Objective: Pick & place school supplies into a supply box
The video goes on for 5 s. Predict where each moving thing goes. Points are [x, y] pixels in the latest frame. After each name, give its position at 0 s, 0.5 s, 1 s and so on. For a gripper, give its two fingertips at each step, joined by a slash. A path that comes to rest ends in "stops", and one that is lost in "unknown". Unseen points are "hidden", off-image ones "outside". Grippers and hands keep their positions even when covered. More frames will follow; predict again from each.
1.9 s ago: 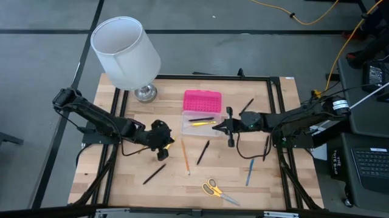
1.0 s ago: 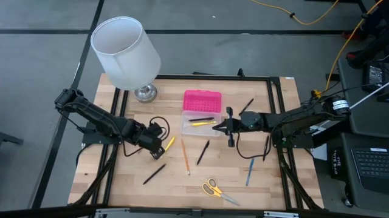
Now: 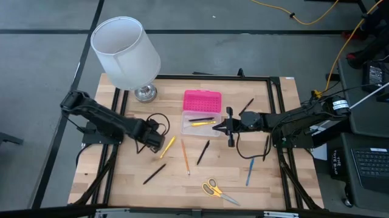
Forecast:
tan pencil: [147, 141] [147, 141] [147, 141] [147, 141] [147, 141] [147, 141] [148, 139] [156, 138] [164, 136] [171, 134] [173, 133]
robot's left gripper: [147, 136]/[151, 140] [147, 136]/[151, 139] [148, 137]/[151, 140] [148, 138]/[152, 141] [150, 139]/[152, 141] [151, 139]/[152, 141] [153, 138]/[153, 138] [158, 132]/[159, 132] [172, 132]/[172, 132] [173, 133]/[173, 133] [176, 130]/[176, 131]

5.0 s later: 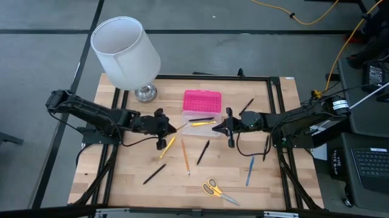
tan pencil: [173, 133] [186, 127] [198, 122] [194, 124] [196, 125] [199, 126] stops
robot's left gripper: [176, 130]/[176, 131] [193, 121]/[193, 121] [198, 120]/[198, 120] [197, 125]/[197, 125] [201, 125]/[201, 125] [203, 124]/[203, 125] [202, 126]/[202, 127] [202, 125]/[202, 125] [202, 123]/[202, 126] [200, 116]/[200, 120] [187, 127]/[187, 129]

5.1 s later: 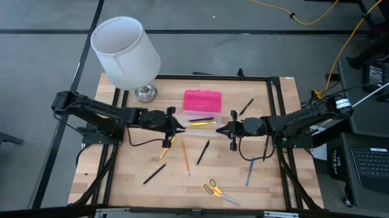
robot's left gripper: [185, 130]/[185, 131] [179, 139]/[179, 140] [175, 132]/[175, 132] stops
robot's right gripper: [216, 131]/[216, 130] [216, 125]/[216, 124] [215, 114]/[216, 113] [217, 104]/[218, 103] [212, 123]/[212, 122] [206, 141]/[206, 140] [202, 150]/[202, 149] [203, 154]/[203, 153] [204, 156]/[203, 154] [205, 157]/[202, 153] [204, 155]/[202, 151]

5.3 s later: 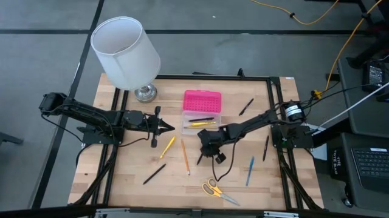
black pen: [203, 153] [205, 152] [206, 152] [208, 150] [209, 141] [211, 133] [210, 125] [207, 118] [203, 117] [203, 120] [202, 124]
robot's right gripper: [205, 155]/[202, 151] [206, 155]/[205, 152] [207, 154]/[206, 153] [207, 153]/[206, 152] [207, 146]/[207, 144] [208, 133]/[208, 131] [208, 126]/[208, 124] [205, 121]/[205, 119] [202, 115]/[202, 113] [203, 121]/[203, 120] [202, 127]/[202, 125]

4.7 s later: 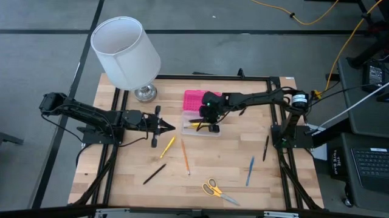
robot's right gripper: [203, 123]/[203, 121] [203, 127]/[202, 126] [202, 128]/[202, 125] [204, 127]/[204, 122] [206, 132]/[206, 132] [212, 148]/[212, 148] [212, 168]/[212, 168] [213, 179]/[213, 179] [215, 185]/[215, 185] [209, 187]/[212, 182] [206, 189]/[211, 183]

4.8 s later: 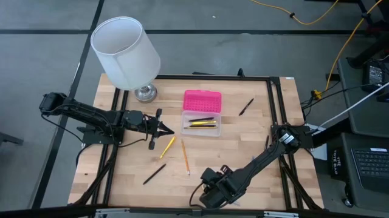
robot's right gripper: [207, 188]/[212, 182] [207, 192]/[212, 186] [208, 192]/[212, 186] [206, 189]/[210, 183] [207, 190]/[211, 184] [207, 190]/[211, 184] [209, 188]/[211, 185] [208, 187]/[209, 184] [204, 179]/[205, 176] [203, 161]/[204, 158] [210, 153]/[211, 150]

